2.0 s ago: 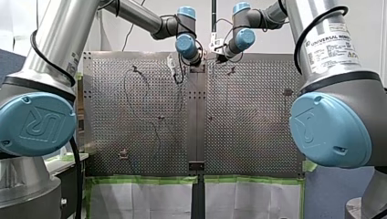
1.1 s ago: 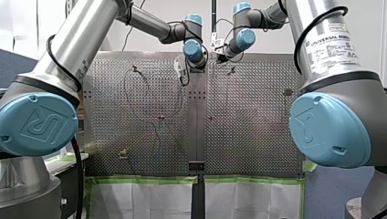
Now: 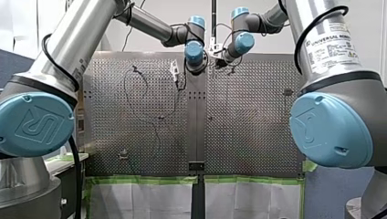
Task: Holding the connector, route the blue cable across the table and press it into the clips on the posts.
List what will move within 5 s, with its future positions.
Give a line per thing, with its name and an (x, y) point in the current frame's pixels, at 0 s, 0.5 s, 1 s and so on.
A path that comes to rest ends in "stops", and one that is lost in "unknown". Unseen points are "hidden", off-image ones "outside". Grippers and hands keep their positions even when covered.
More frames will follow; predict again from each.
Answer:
blue cable with connector: (160, 103) (160, 104) (160, 105) (161, 107) (162, 110) (163, 112) (165, 112) (166, 112) stops
robot's left gripper: (197, 70) (196, 66) (198, 87) (197, 101) (198, 124) (200, 128) (205, 126) (202, 118) (198, 114) (199, 117) (203, 115)
robot's right gripper: (217, 64) (217, 71) (218, 78) (223, 91) (225, 106) (229, 119) (234, 116) (238, 117) (241, 113) (243, 113) (245, 113)

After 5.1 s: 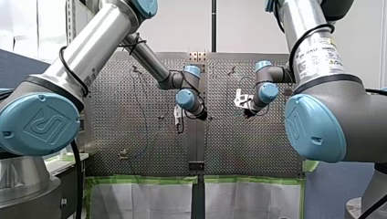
blue cable with connector: (168, 111) (169, 110) (170, 109) (171, 108) (171, 108) (171, 108) (171, 108) (172, 106) (174, 103) (176, 101) (176, 100)
robot's left gripper: (205, 114) (214, 113) (229, 109) (229, 111) (231, 108) (230, 113) (231, 111) (229, 110) (230, 90) (228, 73) (224, 72)
robot's right gripper: (246, 113) (251, 105) (253, 101) (252, 98) (251, 98) (250, 97) (251, 95) (250, 88) (250, 74) (248, 67) (248, 67)

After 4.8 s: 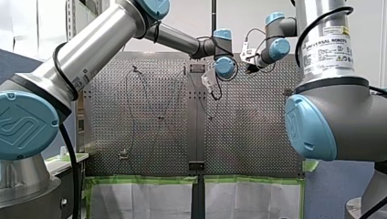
robot's left gripper: (227, 72) (223, 72) (223, 78) (224, 78) (226, 81) (228, 81) (226, 68) (220, 58) (226, 57) (232, 63) (230, 67)

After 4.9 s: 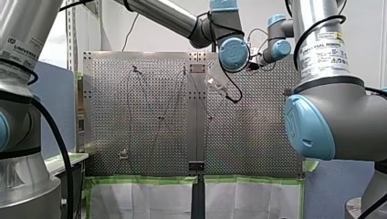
robot's left gripper: (231, 61) (221, 77) (210, 86) (199, 96) (185, 110) (178, 122) (170, 133) stops

